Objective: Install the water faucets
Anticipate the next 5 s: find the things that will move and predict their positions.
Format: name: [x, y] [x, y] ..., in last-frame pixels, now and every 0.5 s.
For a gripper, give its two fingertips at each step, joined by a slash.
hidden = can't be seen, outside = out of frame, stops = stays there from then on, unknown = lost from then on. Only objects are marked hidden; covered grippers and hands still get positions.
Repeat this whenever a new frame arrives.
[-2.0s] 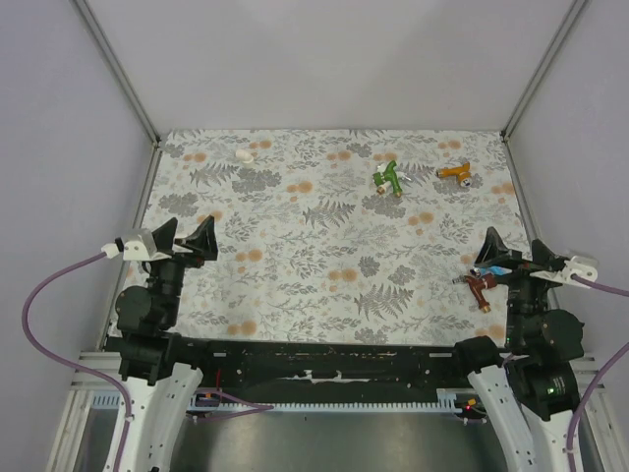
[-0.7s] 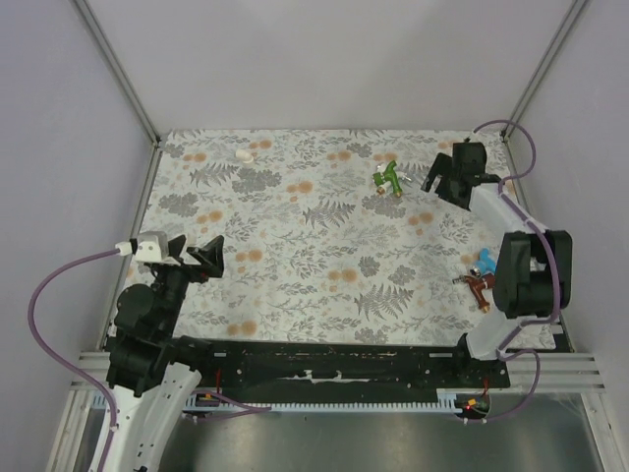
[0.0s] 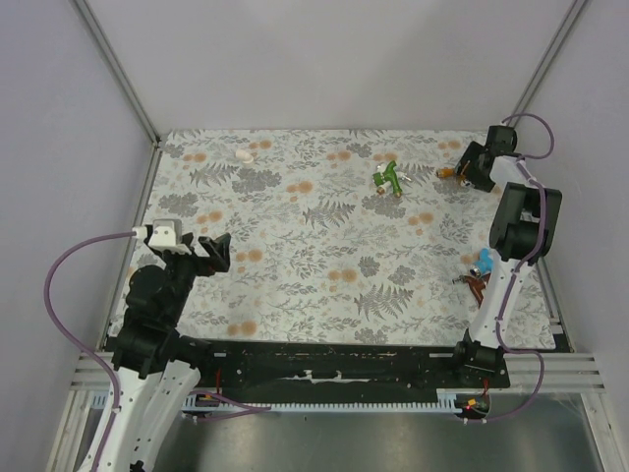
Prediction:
orange faucet: [456, 174] [452, 175] [428, 204] [382, 228] [342, 242] [337, 244] [330, 247] [319, 255] [335, 270] [341, 265] [341, 268]
robot's left gripper: [193, 233]/[227, 234] [199, 233]/[231, 235] [220, 233]/[249, 235] [277, 259]/[298, 254] [318, 256]/[337, 252] [332, 253]/[334, 253] [313, 253]/[318, 254] [303, 264]/[308, 268] [319, 273]/[321, 280] [324, 264]/[326, 272] [326, 268]/[328, 277]
robot's right gripper: [458, 176]/[477, 187] [455, 177]/[467, 184] [431, 210]/[442, 218] [386, 236]/[398, 241] [348, 251]/[361, 251] [344, 250]/[357, 250] [343, 249]/[369, 239] [344, 270]/[360, 249] [337, 276]/[344, 255] [332, 276]/[334, 259] [333, 274]/[335, 256]

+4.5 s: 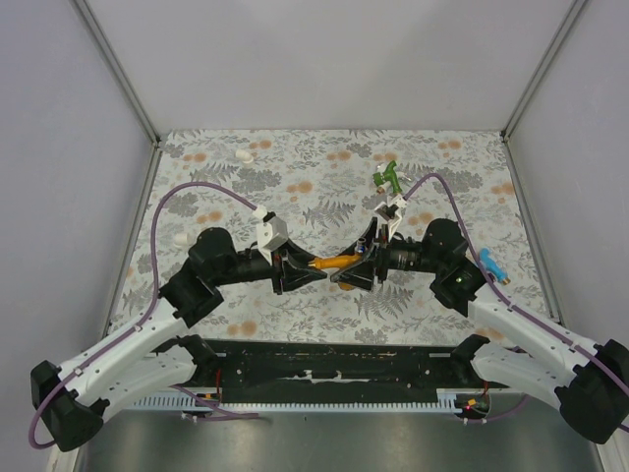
orange faucet: [341, 265] [341, 268] [342, 271] [343, 272] [357, 266] [367, 268] [370, 274] stops
robot's left gripper: [324, 264]/[326, 272] [327, 269]/[328, 277] [327, 269]/[328, 277] [327, 267]/[329, 277] [293, 231]/[316, 248] [209, 229]/[240, 226] [168, 235]/[194, 216] [170, 247]/[185, 225] [173, 250]/[187, 232] [178, 246]/[189, 234] [219, 222]/[233, 216]
robot's right gripper: [332, 277]/[334, 259] [333, 274]/[335, 256] [333, 275]/[334, 261] [333, 271]/[334, 265] [352, 263]/[356, 258] [360, 268]/[365, 263] [364, 276]/[368, 270] stops

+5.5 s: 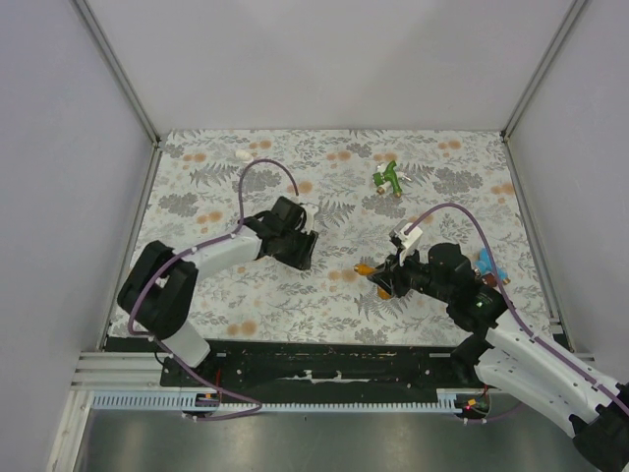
orange faucet: [376, 276] [380, 276] [382, 274] [382, 273] [382, 273] [381, 273] [372, 268] [356, 245] [352, 236] [345, 229] [337, 218]
robot's left gripper: [294, 260]/[308, 266] [288, 269]/[310, 279] [285, 253]/[314, 260] [294, 267]/[317, 272] [296, 270]/[313, 274] [299, 269]/[311, 272] [294, 232]/[305, 233] [309, 215]/[316, 218] [316, 211]/[317, 216] [307, 211]/[304, 215] [303, 212]/[301, 212]
robot's right gripper: [369, 275]/[374, 270] [374, 274]/[379, 270] [377, 272]/[382, 267] [377, 272]/[382, 267] [377, 271]/[383, 266] [376, 272]/[382, 267] [364, 267]/[369, 262] [350, 240]/[354, 233] [347, 238]/[350, 228] [338, 230]/[340, 219] [331, 219]/[333, 209]

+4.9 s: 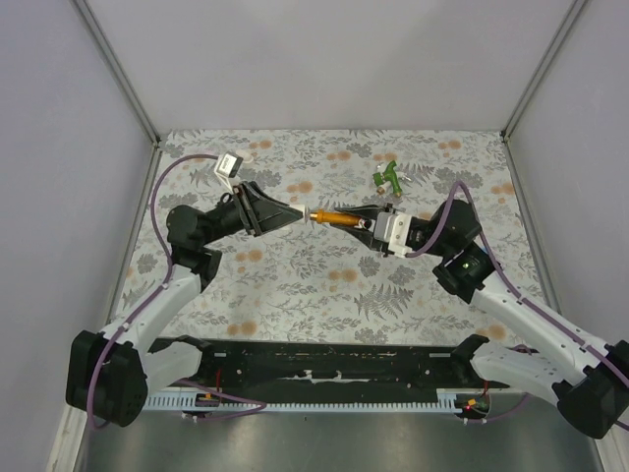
orange faucet: [338, 218] [332, 215] [327, 214] [327, 208] [327, 208] [327, 208] [327, 208] [328, 208] [327, 210] [326, 212] [322, 218]
robot's left gripper: [303, 211]/[301, 212] [301, 212]/[300, 210] [298, 211]/[295, 203] [295, 212]/[294, 203] [294, 214]/[293, 204] [294, 213]/[294, 204] [299, 211]/[298, 202] [300, 212]/[302, 204] [299, 214]/[301, 206] [298, 214]/[301, 214] [294, 216]/[298, 225]
robot's right gripper: [332, 220]/[334, 209] [326, 218]/[328, 208] [322, 217]/[323, 207] [323, 211]/[324, 202] [321, 215]/[322, 206] [319, 214]/[320, 205] [320, 212]/[322, 202] [321, 212]/[323, 203] [320, 215]/[321, 206] [319, 217]/[319, 207] [315, 222]/[315, 212]

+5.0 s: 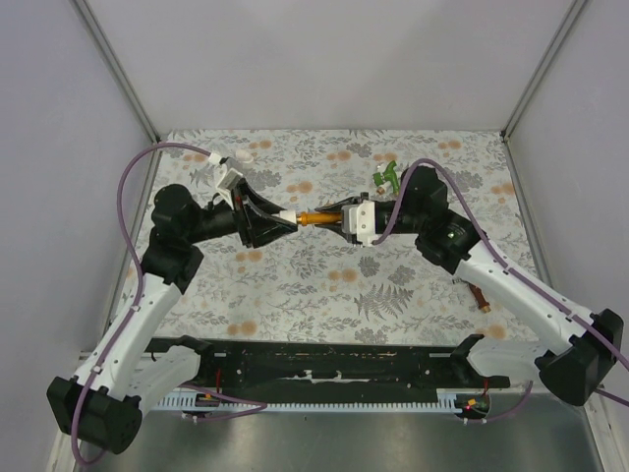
orange faucet: [321, 218] [316, 233] [313, 245] [313, 246] [323, 245] [328, 247] [332, 257] [332, 259] [330, 260] [325, 266] [318, 266]
white pipe elbow fitting: [285, 218] [280, 232] [271, 241] [274, 244] [285, 239] [288, 243] [291, 260] [291, 262] [288, 262] [281, 266] [279, 264]
robot's left gripper: [294, 216]/[298, 226] [289, 227]/[293, 242] [282, 234]/[287, 250] [270, 212]/[287, 239] [258, 205]/[278, 222] [262, 227]/[277, 258] [280, 239]/[288, 270] [295, 247]/[298, 276] [301, 256]/[302, 272] [290, 259]/[293, 275] [285, 257]/[290, 273]
robot's right gripper: [315, 223]/[315, 212] [310, 237]/[310, 228] [303, 245]/[303, 239] [303, 246]/[305, 240] [315, 243]/[318, 237] [320, 247]/[321, 239] [325, 261]/[324, 252] [324, 261]/[323, 251] [323, 260]/[323, 251] [315, 262]/[316, 257] [312, 256]/[316, 253]

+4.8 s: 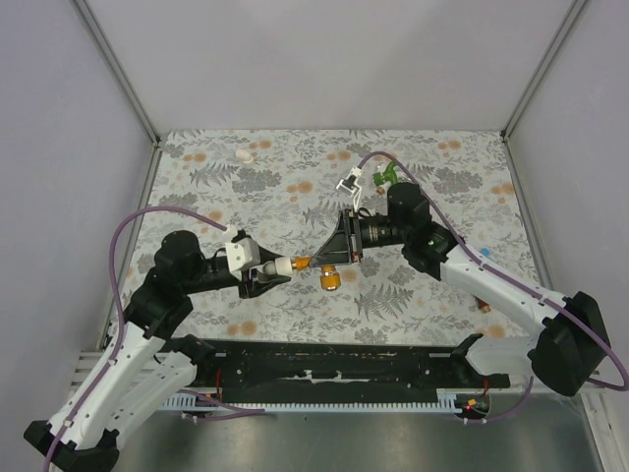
orange faucet: [321, 267] [313, 263] [311, 251] [307, 240] [313, 243] [317, 249] [318, 257] [316, 259] [317, 261] [317, 261] [326, 258]
white pipe elbow fitting: [278, 266] [279, 260] [279, 246] [275, 234] [279, 234] [281, 238] [280, 246] [274, 257] [276, 260] [278, 258] [294, 271]
robot's left gripper: [286, 260]/[290, 276] [285, 253]/[290, 268] [287, 244]/[294, 258] [277, 233]/[287, 240] [282, 235]/[290, 239] [287, 233]/[294, 237] [287, 241]/[293, 252] [288, 251]/[292, 266] [287, 253]/[292, 268] [290, 250]/[294, 265] [274, 235]/[288, 260]
robot's right gripper: [310, 262]/[312, 261] [330, 235]/[343, 221] [341, 264]/[350, 234] [324, 279]/[332, 244] [315, 267]/[325, 233] [312, 256]/[321, 230] [318, 258]/[319, 257] [319, 270]/[319, 267] [320, 264]/[318, 249] [312, 259]/[309, 248] [316, 258]/[315, 246]

